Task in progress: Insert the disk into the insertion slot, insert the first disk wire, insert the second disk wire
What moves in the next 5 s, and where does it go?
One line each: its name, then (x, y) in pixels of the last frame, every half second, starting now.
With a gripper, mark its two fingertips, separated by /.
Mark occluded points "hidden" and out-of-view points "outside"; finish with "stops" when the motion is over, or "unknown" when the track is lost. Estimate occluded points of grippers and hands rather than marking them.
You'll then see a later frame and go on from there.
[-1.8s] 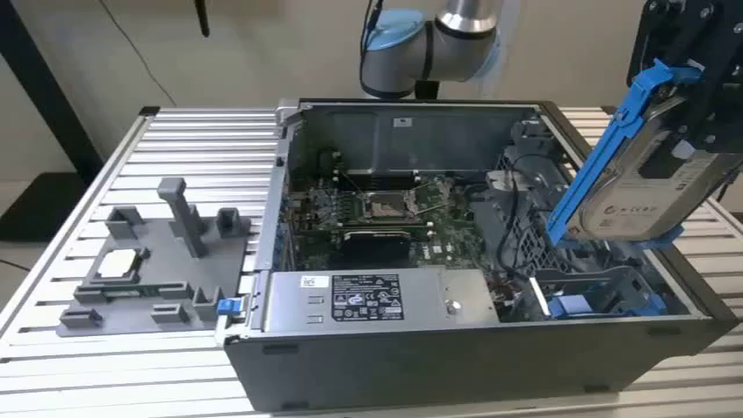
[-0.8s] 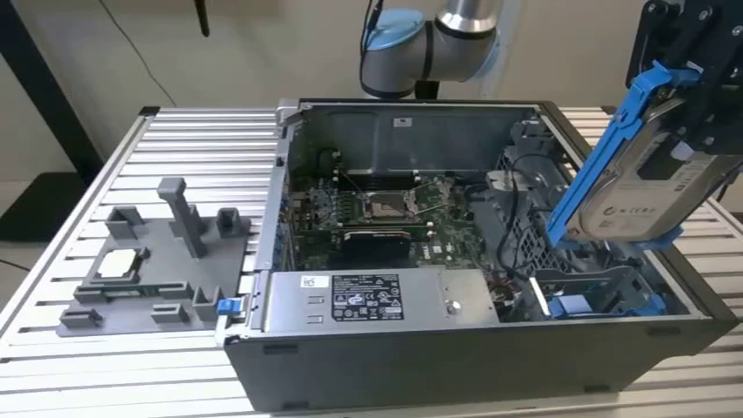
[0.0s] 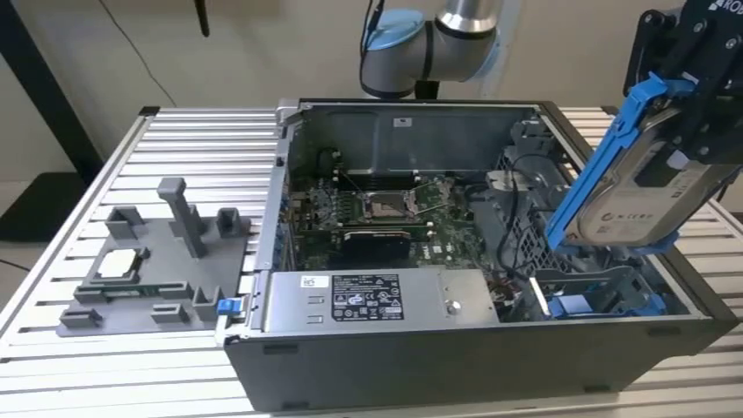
hard disk in blue caddy: (648, 172) (648, 178) (648, 185) (649, 190) (648, 193) (644, 198) (641, 203) (636, 211) (630, 219) (624, 227) (620, 233)
gripper: (639, 174)/(639, 174) (638, 180)/(638, 180) (639, 185)/(639, 185) (640, 190)/(640, 190) (640, 192)/(640, 192) (640, 194)/(640, 194) (636, 201)/(636, 201) (631, 208)/(631, 208) (626, 216)/(626, 216) (621, 224)/(621, 224) (618, 230)/(618, 230)

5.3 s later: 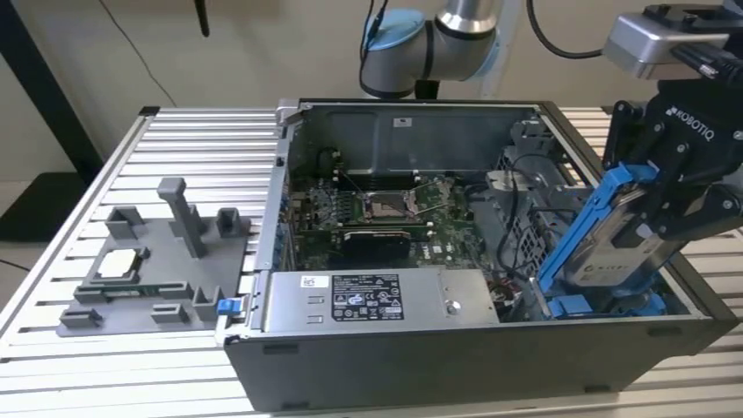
hard disk in blue caddy: (618, 237) (615, 241) (613, 245) (609, 251) (606, 256) (603, 261) (601, 265) (599, 266) (600, 257) stops
gripper: (616, 233)/(616, 233) (616, 236)/(616, 236) (612, 241)/(612, 241) (607, 247)/(607, 247) (606, 250)/(606, 250) (590, 208)/(642, 278) (591, 206)/(643, 276) (588, 200)/(636, 271) (595, 232)/(595, 232) (596, 230)/(596, 230) (602, 224)/(602, 224)

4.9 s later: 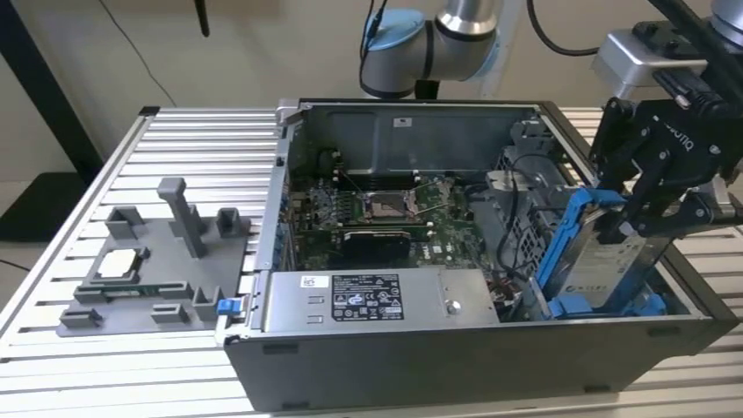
hard disk in blue caddy: (601, 253) (599, 263) (578, 306) stops
gripper: (601, 225)/(601, 225) (607, 225)/(607, 225) (609, 229)/(609, 229) (609, 227)/(609, 227) (604, 220)/(604, 220) (585, 171)/(626, 244) (578, 167)/(616, 238) (576, 167)/(614, 236) (576, 169)/(613, 238) (571, 172)/(607, 241) (582, 212)/(582, 212)

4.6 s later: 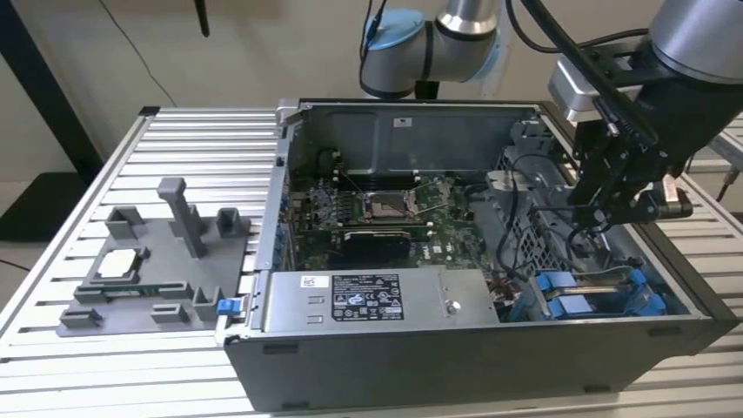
gripper: (571, 172)/(607, 241) (582, 212)/(582, 212) (583, 212)/(583, 212) (583, 213)/(583, 213) (584, 215)/(584, 215) (585, 218)/(585, 218) (585, 220)/(585, 220) (586, 222)/(586, 222) (587, 226)/(587, 226) (587, 229)/(587, 229) (589, 233)/(589, 233)

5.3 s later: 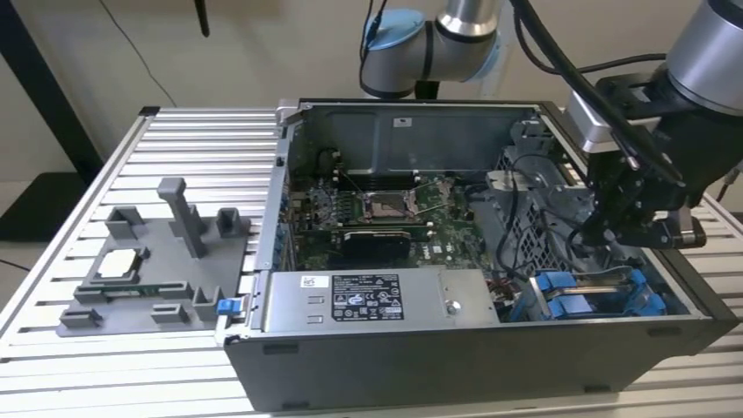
black disk wire: (563, 219) (567, 221) (570, 222) (572, 223) (572, 223) (574, 221) (576, 219) (578, 216) (581, 213) stops
gripper: (594, 235)/(594, 235) (602, 241)/(602, 241) (608, 248)/(608, 248) (611, 251)/(611, 251) (610, 251)/(610, 251) (609, 252)/(609, 252) (614, 253)/(614, 253) (619, 254)/(619, 254) (625, 255)/(625, 255) stops

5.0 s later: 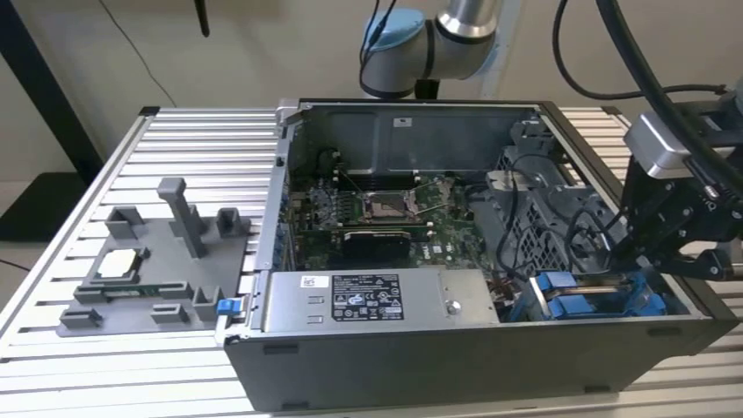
gripper: (623, 260)/(623, 260) (622, 263)/(622, 263) (618, 266)/(618, 266) (615, 269)/(615, 269) (613, 268)/(613, 268) (611, 267)/(611, 267) (612, 268)/(612, 268) (614, 268)/(614, 268) (612, 270)/(612, 270) (606, 258)/(621, 284) (603, 226)/(644, 299)

